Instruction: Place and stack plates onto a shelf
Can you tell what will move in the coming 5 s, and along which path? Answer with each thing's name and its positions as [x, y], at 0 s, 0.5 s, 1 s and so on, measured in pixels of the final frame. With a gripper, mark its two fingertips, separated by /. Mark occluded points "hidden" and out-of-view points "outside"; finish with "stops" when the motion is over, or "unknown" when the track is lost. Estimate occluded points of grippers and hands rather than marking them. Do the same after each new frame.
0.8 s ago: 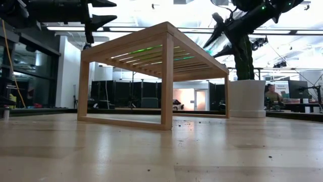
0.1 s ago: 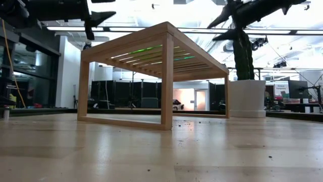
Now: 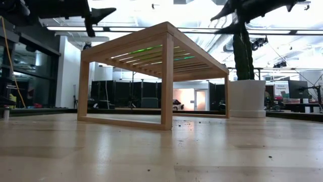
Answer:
robot's left gripper: [116, 8]/outside outside outside outside [81, 2]/[81, 2] [82, 4]/[82, 4] [82, 4]/[82, 4] [83, 8]/[83, 8] [83, 9]/[83, 9] [84, 15]/[84, 15] [81, 42]/[81, 42]
robot's right gripper: [210, 24]/[214, 34] outside/[216, 11] outside/[216, 11] outside/[216, 10] outside outside outside [268, 9]/[268, 9] [264, 36]/[264, 36] stops

